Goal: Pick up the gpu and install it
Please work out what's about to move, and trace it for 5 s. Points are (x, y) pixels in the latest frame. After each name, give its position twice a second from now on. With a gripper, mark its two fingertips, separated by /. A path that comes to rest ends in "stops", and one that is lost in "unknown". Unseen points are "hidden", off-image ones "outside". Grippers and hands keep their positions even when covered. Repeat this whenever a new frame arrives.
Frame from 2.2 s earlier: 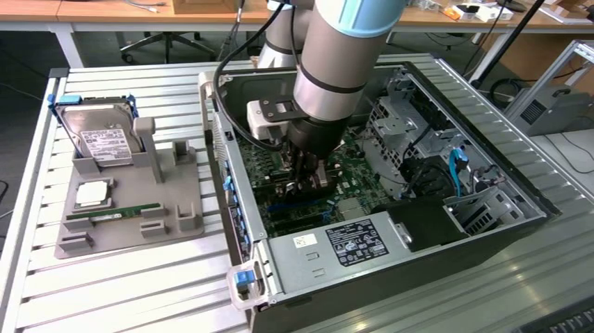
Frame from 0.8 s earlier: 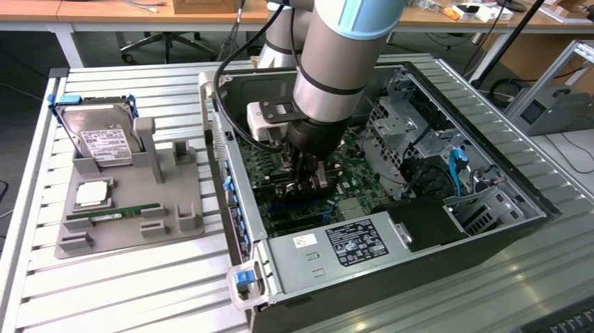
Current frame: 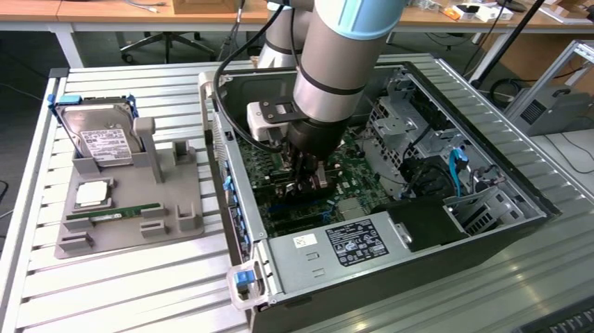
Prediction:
gripper: (293, 182)/(296, 191) (293, 180)/(297, 192) (292, 178)/(298, 193) (293, 173)/(299, 188) (294, 168)/(300, 184) (294, 167)/(301, 183) (295, 167)/(301, 183) (295, 167)/(301, 183) (295, 167)/(301, 183) (298, 174)/(298, 176) (298, 175)/(298, 175)

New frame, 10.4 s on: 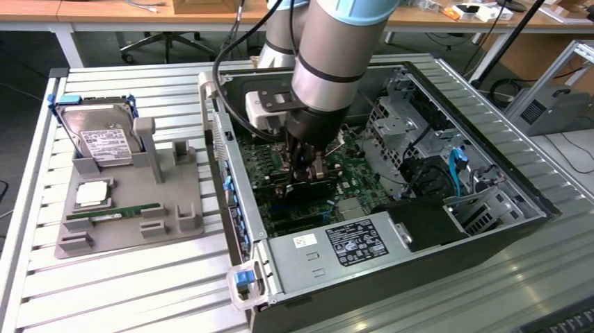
gripper: (294, 179)/(294, 179) (291, 180)/(292, 181) (290, 181)/(290, 181) (290, 181)/(290, 182) (290, 180)/(290, 180) (291, 175)/(291, 175) (292, 170)/(292, 171) (293, 166)/(293, 167) (293, 165)/(293, 165) (298, 164)/(298, 164) (302, 163)/(302, 163)

